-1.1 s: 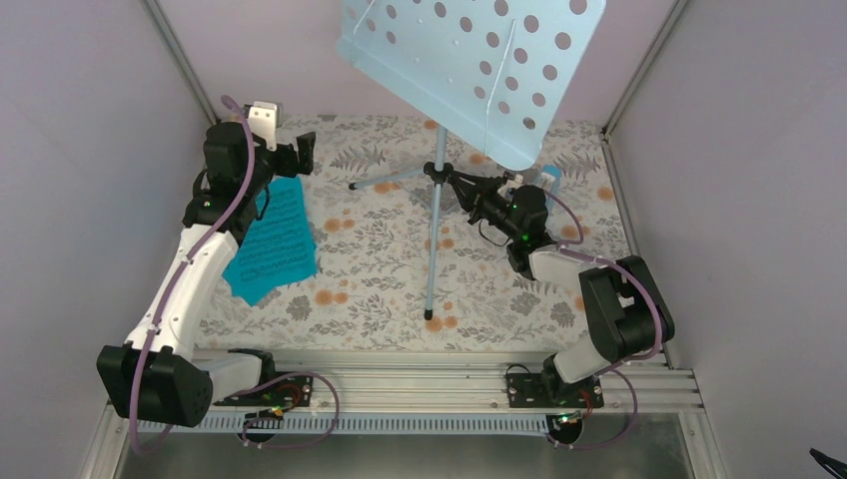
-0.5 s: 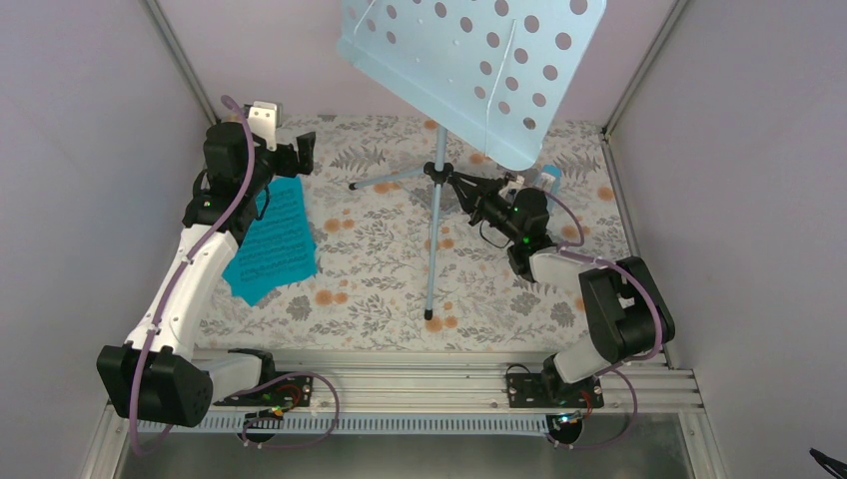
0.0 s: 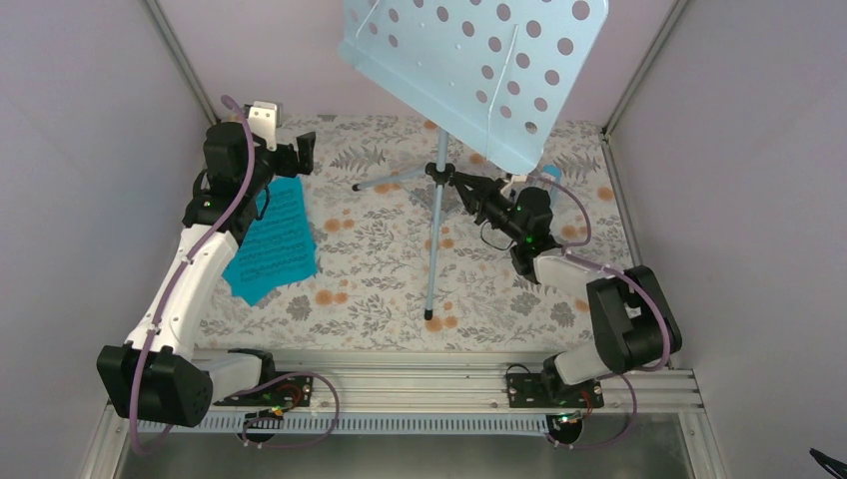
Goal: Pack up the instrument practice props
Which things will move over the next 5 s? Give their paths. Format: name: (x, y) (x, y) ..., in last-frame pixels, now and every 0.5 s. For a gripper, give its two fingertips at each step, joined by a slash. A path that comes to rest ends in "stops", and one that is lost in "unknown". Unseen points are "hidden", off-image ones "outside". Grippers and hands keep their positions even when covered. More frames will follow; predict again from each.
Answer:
robot's left gripper: (268, 127)/(314, 135) (269, 128)/(315, 136) (273, 129)/(318, 137) (294, 133)/(335, 145) (308, 135)/(345, 150) (382, 171)/(406, 189) (432, 210)/(448, 222) (444, 219)/(446, 221) (445, 211)/(447, 213) (421, 191)/(439, 208) (423, 204)/(449, 233)
robot's right gripper: (456, 175)/(455, 177) (458, 175)/(459, 176) (462, 172)/(482, 161) (461, 145)/(475, 126) (449, 123)/(454, 102) (442, 112)/(443, 106) (445, 113)/(447, 106) (448, 116)/(450, 109) (434, 133)/(437, 129) (435, 151)/(438, 146) (434, 161)/(437, 157)

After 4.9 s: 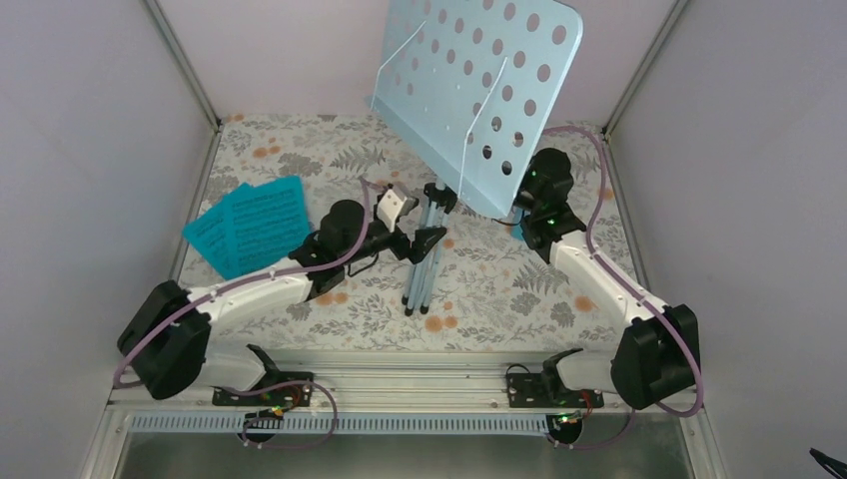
light blue music stand: (466, 136) (468, 133) (469, 134) (469, 147) (450, 161) (431, 175) (416, 189) (409, 198) (403, 203) stops
robot's left gripper: (419, 202)/(445, 230) (440, 207)/(460, 231) (449, 216)/(461, 227) (416, 233)/(429, 244) (362, 243)/(377, 250) (358, 221)/(371, 233) (351, 237)/(362, 250) (351, 239)/(362, 252) (344, 238)/(354, 252) (352, 210)/(369, 230) (340, 175)/(370, 196)
robot's right gripper: (435, 159)/(438, 155) (438, 159)/(441, 156) (445, 159)/(450, 157) (452, 163)/(465, 157) (468, 178)/(495, 171) (525, 174)/(562, 184) (548, 179)/(587, 193) (550, 180)/(590, 197) (547, 182)/(587, 199) (544, 186)/(584, 203) (526, 177)/(569, 189)

